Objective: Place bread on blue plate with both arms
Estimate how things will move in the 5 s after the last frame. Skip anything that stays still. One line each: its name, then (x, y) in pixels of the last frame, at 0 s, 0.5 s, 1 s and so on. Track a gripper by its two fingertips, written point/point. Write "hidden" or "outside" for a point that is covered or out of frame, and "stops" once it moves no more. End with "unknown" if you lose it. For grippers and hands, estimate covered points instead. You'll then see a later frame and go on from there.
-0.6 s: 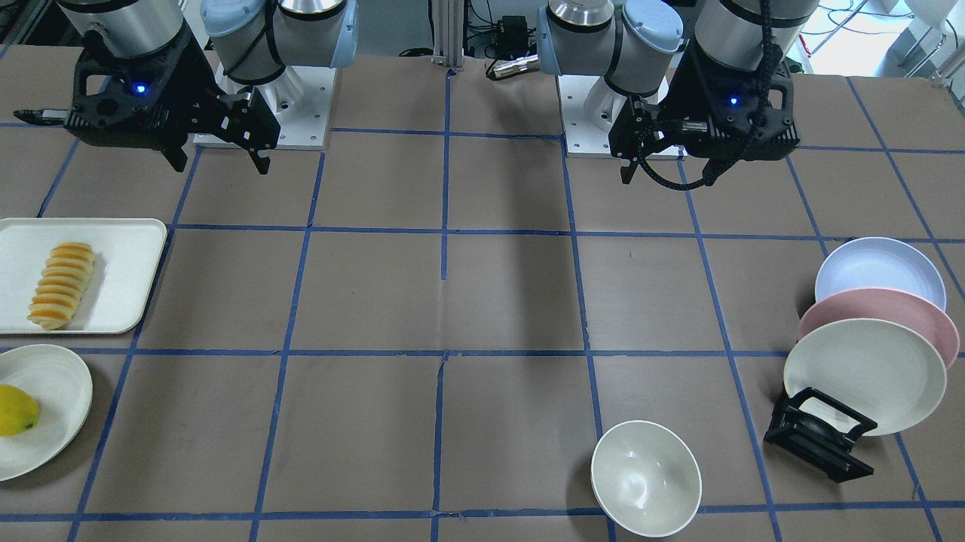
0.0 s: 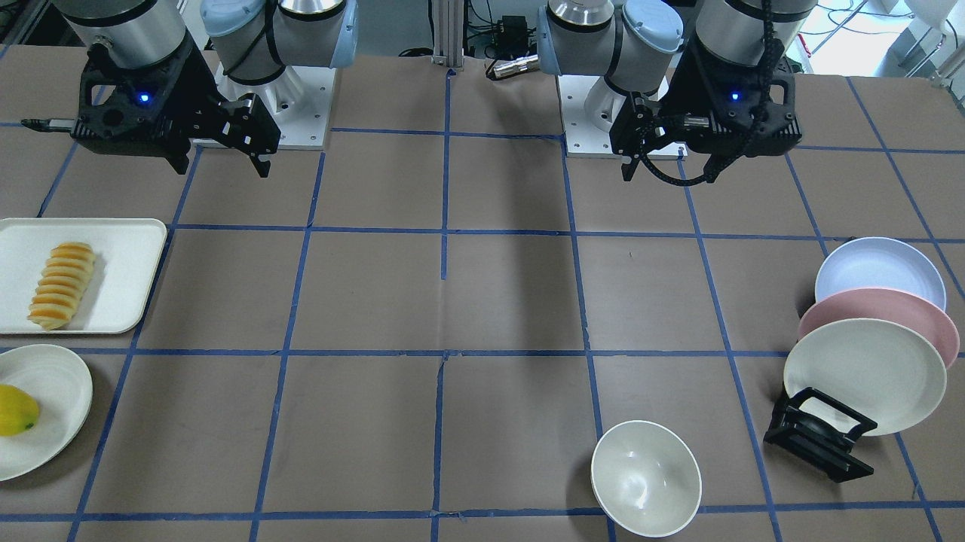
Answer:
blue plate: (879, 282) (879, 282) (879, 282) (879, 282) (879, 282) (879, 282) (879, 282) (879, 281) (879, 281) (873, 274) (840, 246)
robot's left gripper: (703, 179)/(629, 178) (828, 154)/(761, 164) (939, 175)/(884, 178) outside/(960, 213) outside/(961, 259) outside/(931, 294) (957, 311)/(917, 302) (940, 312)/(916, 306) (931, 309)/(931, 309) (941, 292)/(941, 292) (934, 265)/(934, 265)
robot's right gripper: (264, 172)/(190, 169) (262, 180)/(189, 176) (224, 187)/(149, 176) (145, 200)/(76, 184) (75, 218)/(12, 206) (50, 239)/outside (63, 259)/(9, 256) (82, 273)/(33, 269) (90, 276)/(48, 271) (58, 267)/(47, 265) (51, 246)/(41, 245)

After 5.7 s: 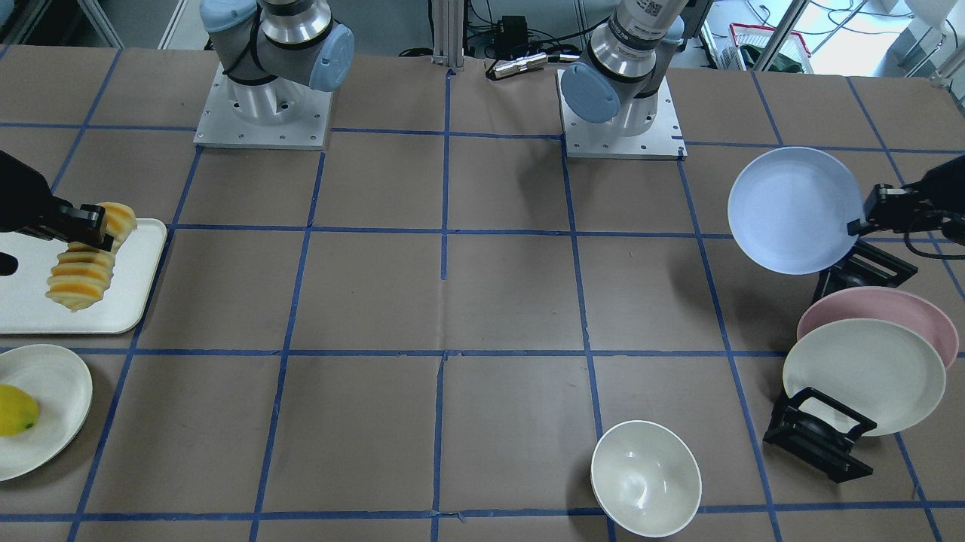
ridged golden bread: (89, 257) (143, 257) (186, 256) (209, 255) (242, 268) (280, 288) (331, 305) (395, 320) (443, 330) stops
blue plate: (796, 209) (700, 233) (604, 265) (510, 314) (471, 332) (456, 334) (448, 336) stops
robot's left gripper: (855, 233)/(855, 233) (764, 229)/(764, 229) (662, 287)/(662, 287) (562, 329)/(562, 329) (518, 339)/(518, 339) (514, 337)/(507, 337) (573, 334)/(525, 333) (663, 260)/(593, 254) (695, 193)/(620, 189) stops
robot's right gripper: (106, 244)/(98, 243) (158, 244)/(149, 243) (208, 243)/(200, 241) (231, 241)/(223, 240) (256, 251)/(247, 250) (302, 269)/(293, 268) (375, 297)/(367, 296) (428, 310)/(421, 310) (449, 312)/(442, 312) (462, 312)/(442, 313) (474, 308)/(420, 310)

